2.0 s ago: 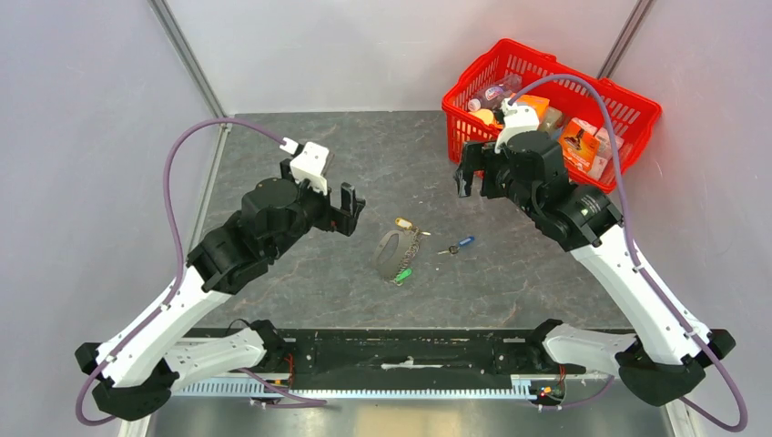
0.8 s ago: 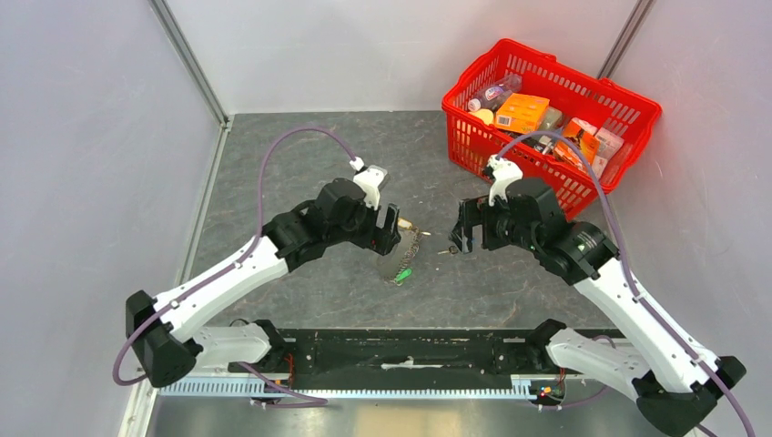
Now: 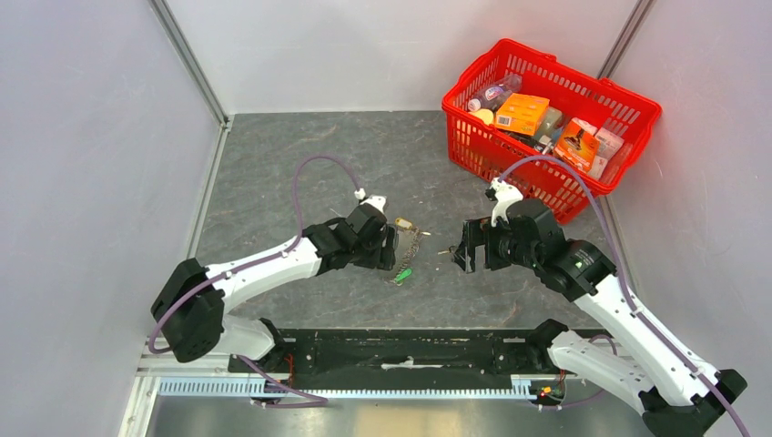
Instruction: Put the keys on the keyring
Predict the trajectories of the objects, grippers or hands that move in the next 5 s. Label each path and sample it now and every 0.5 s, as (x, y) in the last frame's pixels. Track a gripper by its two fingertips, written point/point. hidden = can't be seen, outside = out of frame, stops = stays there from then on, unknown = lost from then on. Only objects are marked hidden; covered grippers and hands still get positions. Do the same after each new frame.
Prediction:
robot's left gripper: (369, 256)/(392, 260) (364, 274)/(379, 275) (372, 278)/(384, 277) (371, 284)/(380, 281) (378, 278)/(385, 275) (381, 277)/(388, 275) (379, 280)/(385, 278) (380, 279)/(383, 278) (384, 277)/(386, 276) (382, 275)/(382, 275) (377, 274)/(377, 274)

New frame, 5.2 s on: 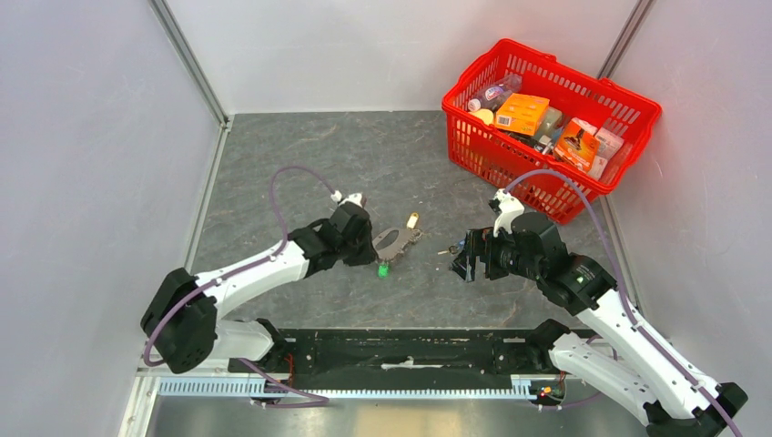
metal keyring holder with green and yellow tags: (394, 245) (397, 263) (403, 273) (403, 273) (403, 271) stops
robot's left gripper: (376, 256)/(376, 256) (360, 247)/(382, 246) (364, 261)/(385, 261) (382, 286)/(402, 287) (398, 292)/(416, 292) (392, 286)/(411, 286) (362, 279)/(382, 278) (359, 273)/(379, 272) (359, 274)/(379, 273) (358, 279)/(378, 278) (358, 282)/(378, 281)
robot's right gripper: (450, 265)/(478, 258) (450, 266)/(478, 259) (447, 268)/(475, 261) (435, 289)/(460, 282) (430, 293)/(455, 286) (431, 296)/(456, 289) (429, 299)/(454, 291) (419, 272)/(445, 265) (415, 246)/(432, 243) (409, 234)/(419, 232) (403, 233)/(413, 230)

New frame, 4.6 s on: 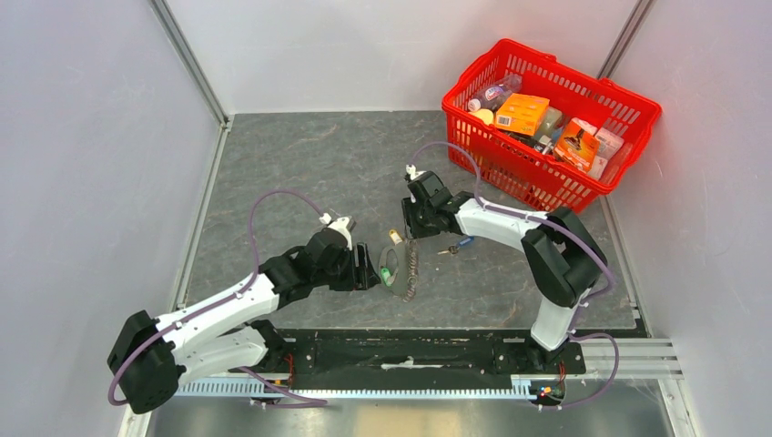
metal keyring holder with green and yellow tags: (399, 267) (399, 267) (399, 267) (399, 267) (399, 267) (398, 267) (398, 267) (398, 267) (397, 267) (388, 256) (382, 245)

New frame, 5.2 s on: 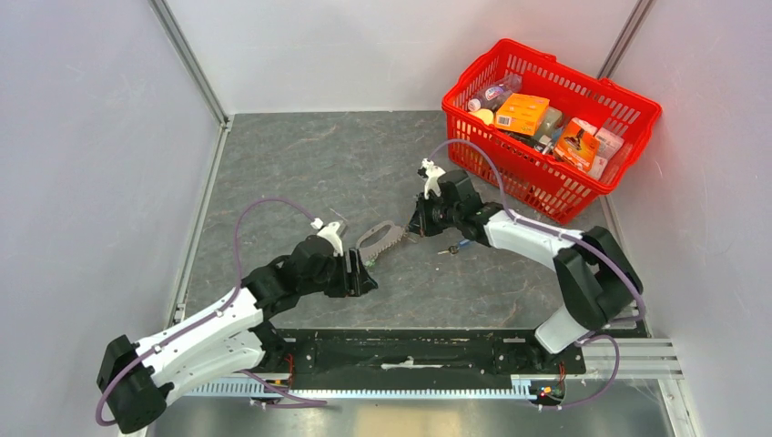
metal keyring holder with green and yellow tags: (382, 243) (389, 266) (411, 291) (412, 295) (402, 283) (403, 280) (400, 278) (394, 275) stops
robot's left gripper: (356, 285)/(375, 285) (355, 273)/(372, 274) (367, 270)/(380, 276) (390, 261)/(395, 271) (393, 256)/(395, 266) (391, 247)/(389, 258) (396, 245)/(394, 252) stops
robot's right gripper: (407, 229)/(407, 229) (400, 254)/(400, 254) (415, 272)/(415, 272) (415, 271)/(415, 271) (411, 254)/(411, 254) (407, 247)/(407, 247) (403, 245)/(403, 245) (401, 244)/(401, 244) (399, 242)/(399, 242) (397, 243)/(397, 243) (403, 250)/(404, 243)

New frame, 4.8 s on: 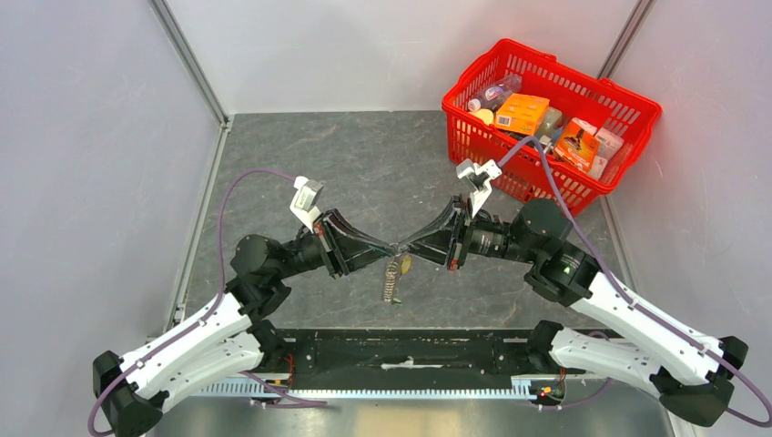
metal keyring holder with green and yellow tags: (392, 274) (388, 276) (379, 282) (380, 286) stops
key with blue tag: hidden hidden hidden (457, 246) (457, 246) (457, 246) (457, 246) (454, 245) hidden (458, 243) (448, 261)
robot's left gripper: (394, 248)/(394, 248) (390, 251)/(390, 251) (380, 255)/(380, 255) (378, 262)/(378, 262) (377, 263)/(377, 263) (377, 264)/(377, 264) (378, 265)/(378, 265) (378, 265)/(378, 265) (377, 266)/(377, 266) (378, 266)/(378, 266) (381, 261)/(381, 261)
robot's right gripper: (398, 244)/(398, 244) (414, 254)/(419, 240) (426, 234)/(443, 231) (456, 248)/(469, 251) (454, 253)/(463, 256) (456, 249)/(463, 252) (457, 246)/(462, 248) (460, 246)/(460, 246) (468, 233)/(468, 233) (466, 235)/(466, 235) (455, 252)/(455, 252)

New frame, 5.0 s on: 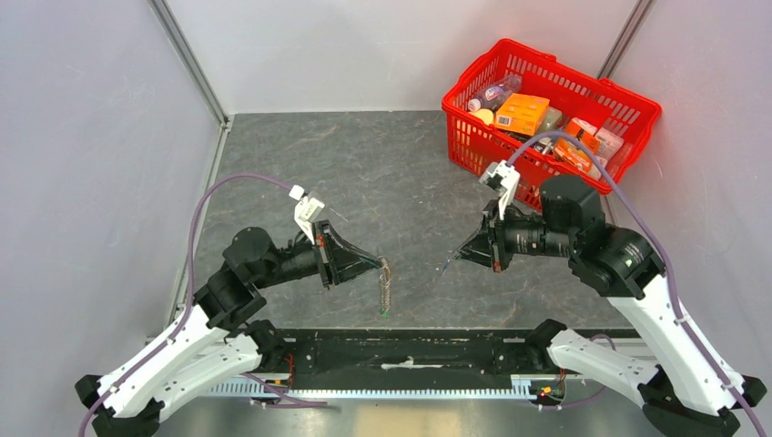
key with blue tag: (448, 262) (428, 268) (408, 270) (396, 269) (393, 269) (394, 268) (392, 270) (390, 275) (388, 276) (387, 269) (386, 262)
robot's left gripper: (382, 261)/(382, 261) (384, 257)/(384, 257) (388, 257)/(388, 257) (386, 262)/(386, 262) (384, 265)/(384, 265) (382, 266)/(382, 266) (381, 264)/(381, 264) (381, 264)/(381, 264) (380, 260)/(380, 260) (380, 253)/(380, 253) (378, 246)/(378, 246)
robot's right gripper: (454, 252)/(454, 252) (433, 259)/(433, 259) (407, 263)/(407, 263) (397, 256)/(397, 256) (392, 255)/(392, 255) (390, 255)/(390, 255) (391, 258)/(391, 258) (389, 267)/(389, 267) (395, 271)/(395, 264) (402, 260)/(402, 253) (389, 251)/(391, 243)

